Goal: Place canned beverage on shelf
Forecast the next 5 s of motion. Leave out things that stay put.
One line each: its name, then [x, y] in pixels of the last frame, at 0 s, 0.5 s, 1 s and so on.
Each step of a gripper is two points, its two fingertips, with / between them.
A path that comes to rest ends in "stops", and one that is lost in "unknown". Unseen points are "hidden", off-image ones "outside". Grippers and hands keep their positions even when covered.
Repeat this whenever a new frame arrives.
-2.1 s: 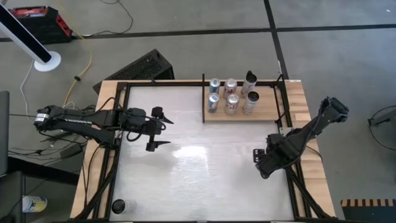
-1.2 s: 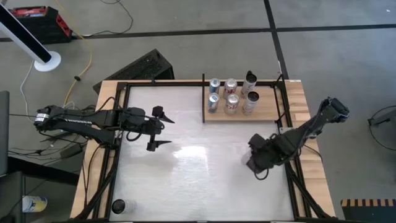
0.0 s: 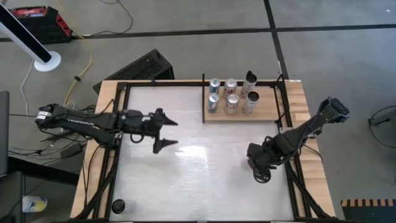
white can with black top: [251, 160] [251, 160] [251, 160] [251, 160] [251, 160] [251, 161] [251, 160] [250, 151] [244, 144] [242, 143] [239, 142]
robot's left gripper: [179, 125]/[179, 142] [195, 144]/[194, 161] [220, 158]/[219, 175] [234, 153]/[234, 169] [247, 156]/[246, 172] [253, 157]/[249, 172] [255, 161]/[253, 170] [252, 146]/[252, 156] [243, 137]/[247, 147] [240, 134]/[245, 142] [240, 134]/[246, 145]
robot's right gripper: [258, 170]/[263, 155] [264, 171]/[272, 159] [263, 170]/[274, 161] [257, 165]/[268, 155] [258, 161]/[269, 151] [258, 161]/[268, 150] [257, 159]/[267, 147] [259, 154]/[269, 142] [258, 147]/[266, 132] stops

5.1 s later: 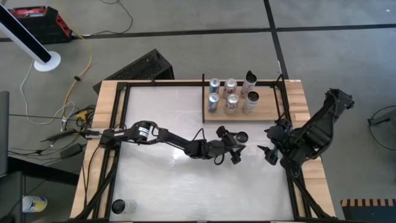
robot's left gripper: [241, 134]/[247, 146] [238, 135]/[242, 149] [215, 127]/[218, 142] [190, 120]/[191, 137] [185, 123]/[182, 138] [184, 127]/[179, 142] stops
robot's right gripper: [258, 145]/[264, 130] [258, 144]/[265, 130] [257, 144]/[265, 130] [248, 146]/[260, 136] [240, 143]/[252, 134] [237, 142]/[249, 133] [236, 141]/[247, 131] [235, 140]/[247, 132] [234, 140]/[247, 132] [236, 141]/[246, 136] [242, 140]/[252, 135]

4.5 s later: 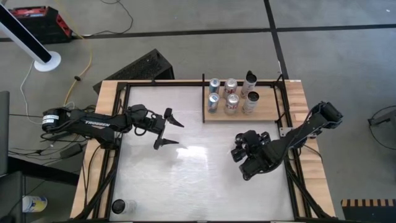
white can with black top: [238, 144] [246, 142] [255, 129] [264, 114] [266, 105] [269, 97] [270, 92] [269, 91] [268, 92] stops
robot's left gripper: [184, 127]/[179, 142] [184, 127]/[179, 142] [184, 127]/[179, 142] [186, 118]/[183, 134] [186, 116]/[183, 132] [186, 120]/[182, 135] stops
robot's right gripper: [236, 141]/[246, 136] [242, 140]/[252, 135] [255, 128]/[265, 123] [264, 112]/[273, 105] [269, 100]/[280, 95] [270, 91]/[280, 87] [268, 86]/[278, 83] [268, 86]/[277, 83] [267, 88]/[276, 85] [267, 88]/[279, 84] [268, 84]/[280, 80]

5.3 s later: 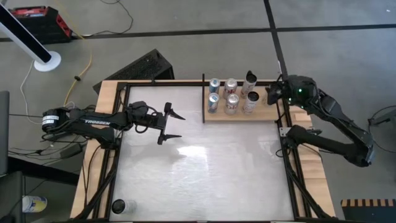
robot's left gripper: [185, 120]/[182, 136] [185, 120]/[182, 135] [185, 120]/[182, 135] [185, 119]/[183, 135] [185, 119]/[183, 135] [185, 118]/[183, 133] [185, 118]/[183, 134] [186, 116]/[183, 132] [179, 140]/[177, 155] [161, 157]/[161, 173] [148, 176]/[144, 193]
robot's right gripper: [264, 88]/[275, 83] [271, 99]/[271, 99] [274, 97]/[274, 97] [274, 95]/[274, 95] [273, 94]/[273, 94] [272, 92]/[273, 92] [273, 89]/[273, 89] [266, 98]/[267, 97] [256, 115]/[256, 114] [251, 129]/[251, 129] [235, 144]/[236, 144]

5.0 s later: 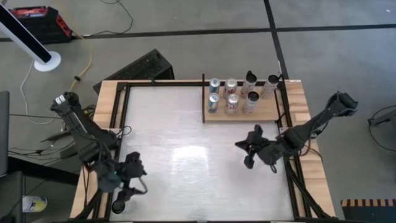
white can with black top: [124, 206] [124, 206] [124, 206] [124, 204] [127, 196] [159, 173] [186, 154] [193, 147] stops
robot's left gripper: [148, 176]/[144, 193] [133, 196]/[126, 214] [126, 200]/[117, 218] [128, 201]/[119, 219] [129, 199]/[124, 211] [163, 167]/[158, 179] [195, 147]/[190, 157] [199, 142]/[193, 151] [201, 141]/[192, 154] [190, 130]/[183, 146] [175, 133]/[169, 148]
robot's right gripper: [235, 144]/[236, 144] [228, 147]/[228, 147] [224, 141]/[224, 141] [224, 141]/[224, 140] [225, 145]/[225, 145] [230, 162]/[230, 161] [233, 166]/[233, 166] [230, 162]/[230, 162] [228, 157]/[228, 157] [220, 150]/[220, 147] [202, 144]/[204, 133]

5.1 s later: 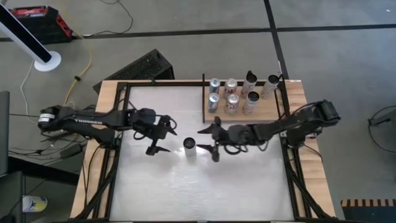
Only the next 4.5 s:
robot's left gripper: [177, 136]/[171, 151] [182, 141]/[176, 154] [184, 144]/[178, 156] [185, 144]/[179, 155] [185, 140]/[180, 153] [185, 138]/[182, 150] [190, 142]/[186, 153] stops
robot's right gripper: [197, 145]/[198, 132] [192, 148]/[192, 134] [191, 152]/[190, 137] [191, 144]/[191, 129] [203, 145]/[203, 130] [206, 157]/[205, 141] [199, 149]/[200, 134] [189, 149]/[188, 134] [190, 149]/[188, 135] [188, 151]/[186, 136]

